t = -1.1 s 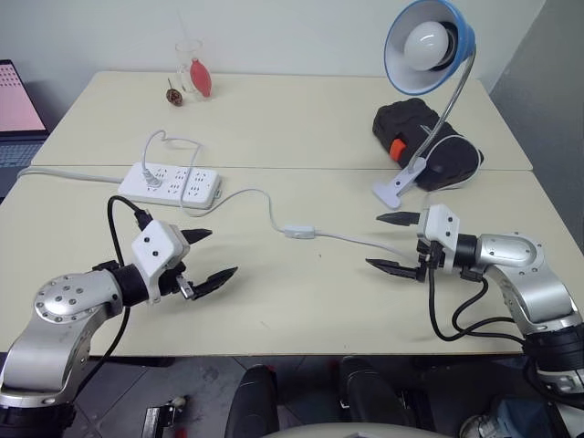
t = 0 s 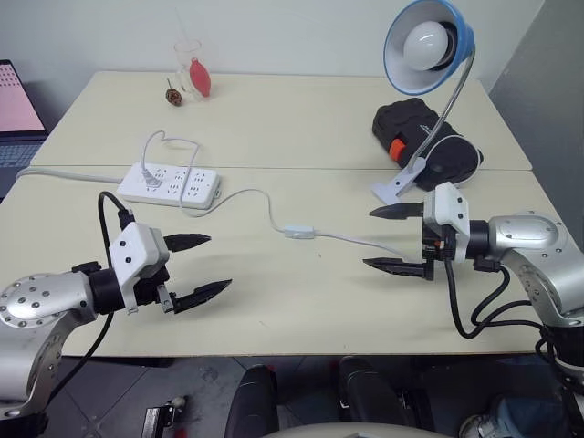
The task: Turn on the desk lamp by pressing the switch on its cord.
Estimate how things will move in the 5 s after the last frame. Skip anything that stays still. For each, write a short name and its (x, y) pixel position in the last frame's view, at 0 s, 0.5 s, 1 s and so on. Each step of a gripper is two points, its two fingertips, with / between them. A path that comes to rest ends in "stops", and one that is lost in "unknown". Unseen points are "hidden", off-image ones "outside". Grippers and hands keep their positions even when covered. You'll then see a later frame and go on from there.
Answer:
white lamp cord switch: (298, 232) (298, 232) (298, 232) (297, 232) (295, 237) (292, 242) (290, 247) stops
left gripper: (211, 238)/(232, 280) (213, 239)/(233, 282) (217, 238)/(236, 282) (222, 237)/(239, 284) (243, 232)/(258, 278) (264, 226)/(277, 271) (281, 222)/(292, 267) (283, 228)/(293, 267) (288, 241)/(292, 260) (290, 238)/(293, 259) (284, 236)/(288, 263)
right gripper: (369, 214)/(362, 260) (347, 214)/(342, 251) (323, 219)/(320, 245) (305, 224)/(302, 238) (303, 230)/(302, 243) (302, 235)/(301, 247) (300, 239)/(301, 251) stops

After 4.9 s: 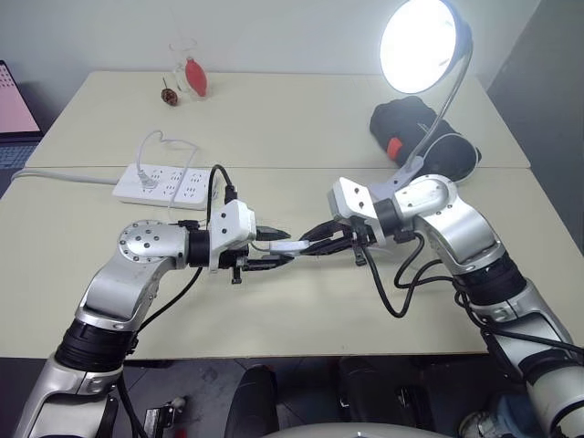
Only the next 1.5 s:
white lamp cord switch: (289, 247) (293, 245) (291, 235) (292, 235)
left gripper: (291, 235)/(294, 258) (262, 239)/(270, 277) (249, 244)/(260, 280) (235, 245)/(247, 279)
right gripper: (298, 241)/(299, 253) (301, 237)/(301, 249) (305, 224)/(306, 240) (330, 207)/(335, 243)

